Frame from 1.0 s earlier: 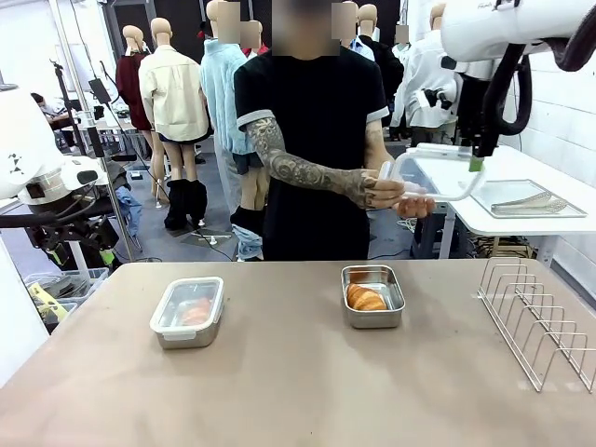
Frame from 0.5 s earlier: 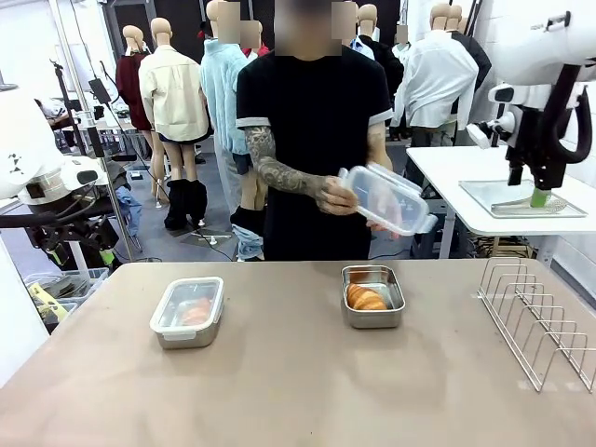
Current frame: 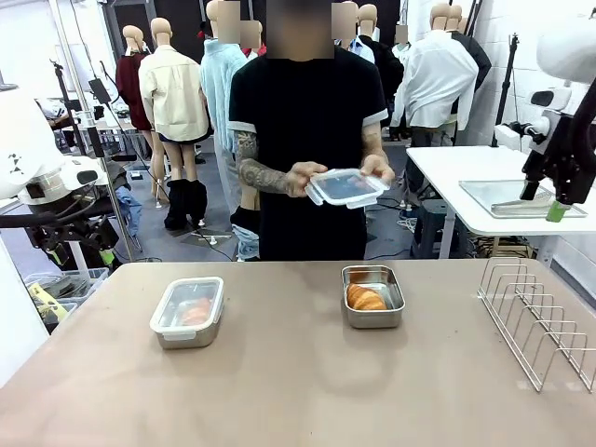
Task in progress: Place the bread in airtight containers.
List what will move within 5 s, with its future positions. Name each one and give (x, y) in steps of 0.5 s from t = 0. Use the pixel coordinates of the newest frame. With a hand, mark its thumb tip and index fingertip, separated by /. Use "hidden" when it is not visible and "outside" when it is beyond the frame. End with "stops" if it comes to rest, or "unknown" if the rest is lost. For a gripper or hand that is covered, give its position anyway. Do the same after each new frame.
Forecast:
clear plastic lid with white clips: (346, 187) (327, 185) (331, 198) (335, 211) (355, 241) (367, 274) (372, 287) stops
hand on the left: (326, 170)/(314, 185) (298, 182)/(301, 191) (304, 193)/(302, 203) (310, 204)/(302, 216) (329, 231)/(315, 244) (343, 263)/(327, 275) (349, 277)/(335, 292) (349, 277)/(339, 297) (358, 281)/(350, 306) (375, 286)/(366, 320) (342, 267)/(326, 297)
hand on the right: (363, 171)/(383, 184) (359, 180)/(344, 192) (358, 191)/(356, 203) (357, 203)/(369, 213) (372, 233)/(394, 236) (385, 264)/(408, 270) (391, 277)/(410, 290) (391, 277)/(406, 292) (386, 276)/(399, 286) (379, 275)/(390, 278) (369, 265)/(386, 261)

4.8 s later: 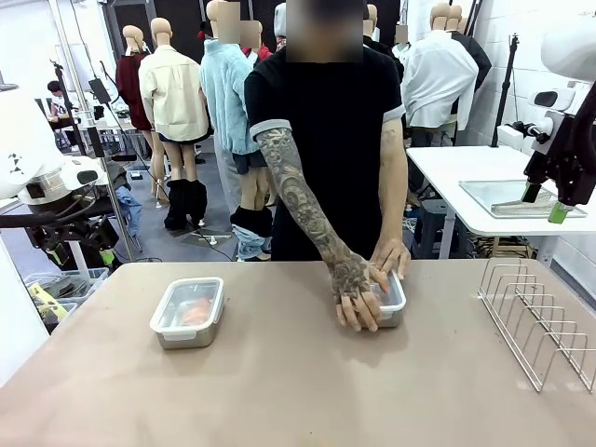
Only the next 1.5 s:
hand on the left: (386, 290)/(375, 329) (288, 248)/(269, 266) (241, 259)/(235, 269) (236, 260)/(231, 270)
hand on the right: (374, 274)/(384, 274) (362, 258)/(385, 252) (354, 260)/(363, 270) (343, 259)/(352, 270)

